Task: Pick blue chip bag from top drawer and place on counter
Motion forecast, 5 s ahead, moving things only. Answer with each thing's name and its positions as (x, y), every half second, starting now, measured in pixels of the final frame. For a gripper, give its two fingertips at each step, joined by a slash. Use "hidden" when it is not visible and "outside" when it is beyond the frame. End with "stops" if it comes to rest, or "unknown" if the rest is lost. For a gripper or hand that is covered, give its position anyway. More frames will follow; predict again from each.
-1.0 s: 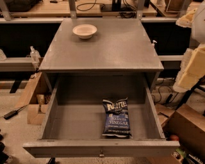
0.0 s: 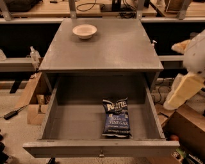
blue chip bag: (117, 118) (117, 118) (117, 118) (117, 118) (117, 118) (117, 118) (117, 118) (117, 118) (118, 117) (119, 117) (118, 99)
robot gripper: (166, 107)/(172, 48) (153, 121)/(163, 69) (145, 124)/(156, 79) (135, 125)/(145, 83) (125, 126)/(133, 87) (118, 127)/(125, 91) (118, 128)/(123, 96) (117, 128)/(121, 101) (117, 127)/(119, 110) (117, 127)/(119, 116) (117, 109)/(119, 100)

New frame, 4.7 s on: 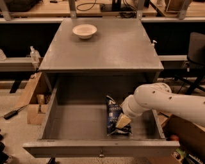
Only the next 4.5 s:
blue chip bag: (119, 116) (117, 91) (116, 65) (121, 44) (126, 28) (128, 22) (125, 31) (124, 31) (123, 38) (121, 44)
robot gripper: (117, 127)/(119, 118) (117, 100)/(118, 91) (117, 73)/(118, 64) (122, 52)/(123, 44) (126, 38)/(127, 29) (127, 33)/(128, 25) (124, 42)/(125, 34) (123, 42)/(124, 34) (123, 41)/(124, 30) (122, 41)/(123, 27)

